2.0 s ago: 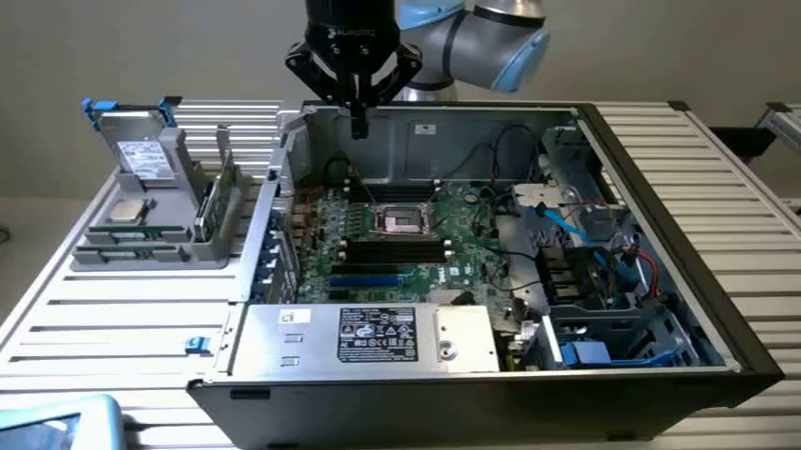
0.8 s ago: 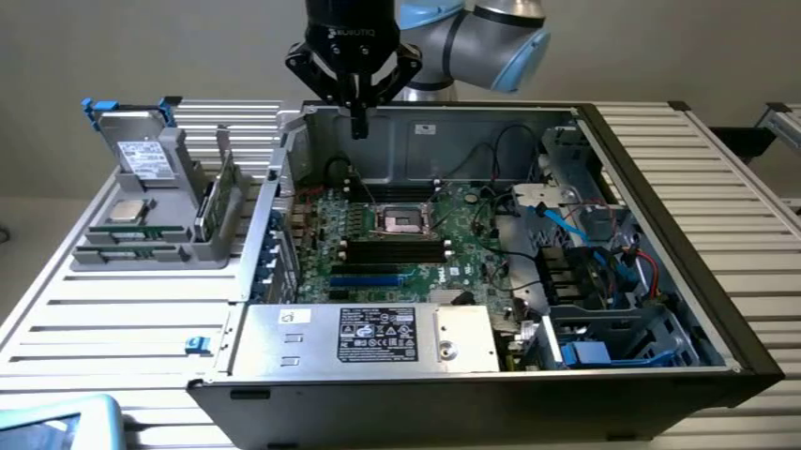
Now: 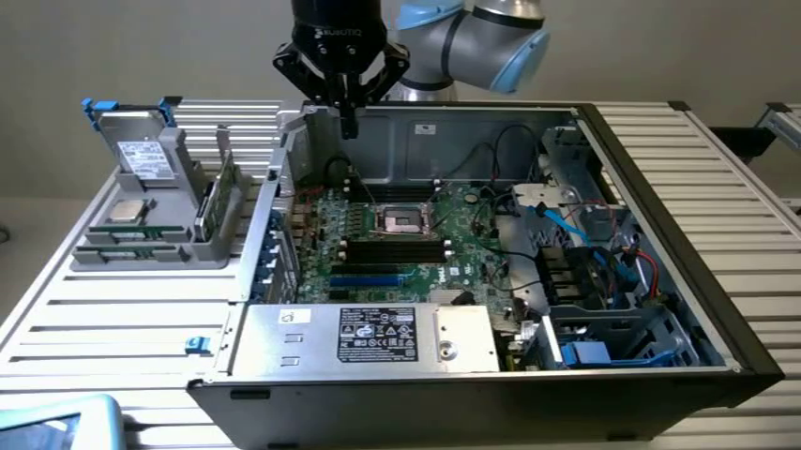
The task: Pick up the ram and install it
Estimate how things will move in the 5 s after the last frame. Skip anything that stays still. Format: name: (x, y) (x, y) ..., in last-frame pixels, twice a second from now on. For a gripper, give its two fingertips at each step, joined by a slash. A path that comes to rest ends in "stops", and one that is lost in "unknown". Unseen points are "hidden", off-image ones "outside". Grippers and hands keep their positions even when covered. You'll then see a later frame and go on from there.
gripper: (350, 133)/(349, 133) (337, 133)/(336, 133) (323, 133)/(322, 133) (307, 133)/(306, 133) (286, 133)/(285, 133) (266, 133)/(265, 133) (246, 133)/(245, 133) (225, 134)/(224, 134) (205, 134)/(204, 134) (184, 134)/(183, 134) (164, 135)/(163, 135)

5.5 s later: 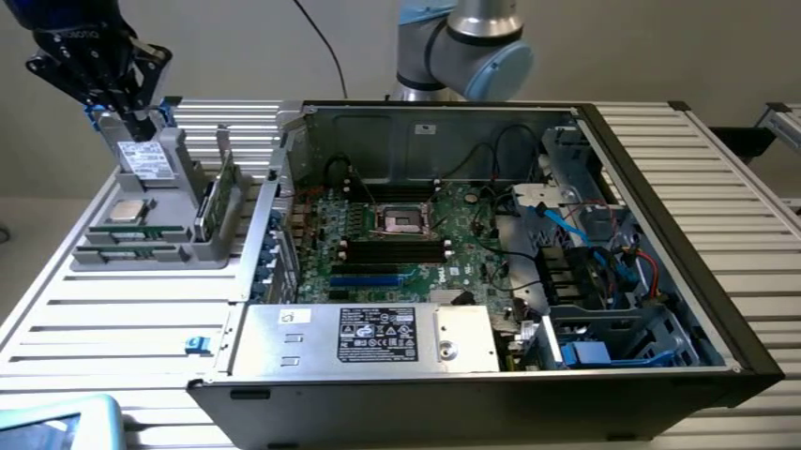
gripper: (146, 136)/(145, 136) (137, 132)/(136, 132) (121, 129)/(120, 129) (102, 129)/(102, 129) (83, 129)/(82, 129) (68, 128)/(67, 128) stops

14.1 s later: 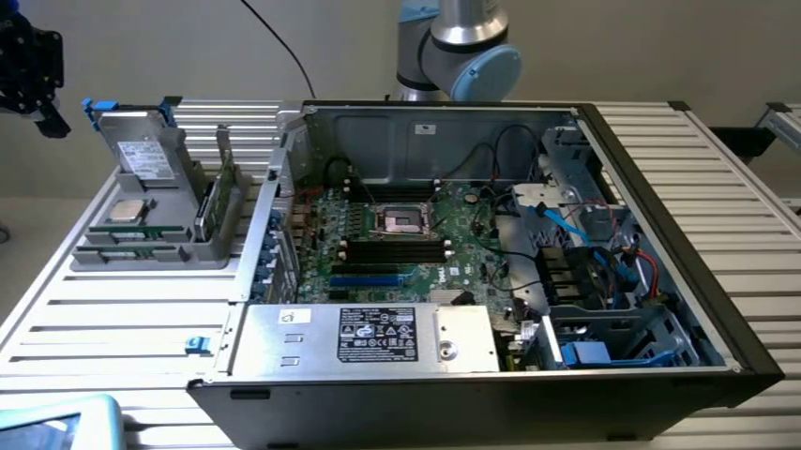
gripper: (59, 134)/(59, 134) (59, 134)/(59, 134) (60, 133)/(59, 134) (65, 129)/(53, 139) (68, 125)/(48, 142) (68, 125)/(48, 142) (70, 125)/(50, 142) (78, 125)/(58, 142) (85, 128)/(66, 144) (91, 133)/(72, 150) (98, 140)/(80, 156)

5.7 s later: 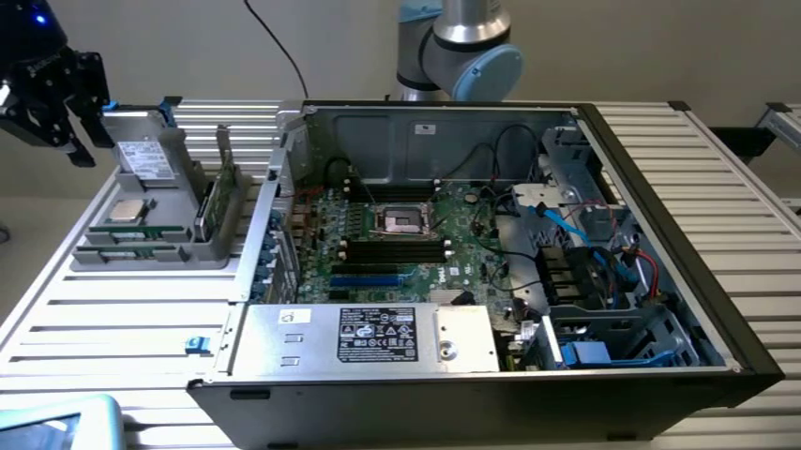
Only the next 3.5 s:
gripper: (106, 148)/(88, 165) (108, 156)/(91, 173) (111, 163)/(93, 180) (113, 170)/(96, 187) (117, 177)/(100, 194) (122, 184)/(106, 202) (127, 192)/(111, 209) (128, 198)/(113, 216)

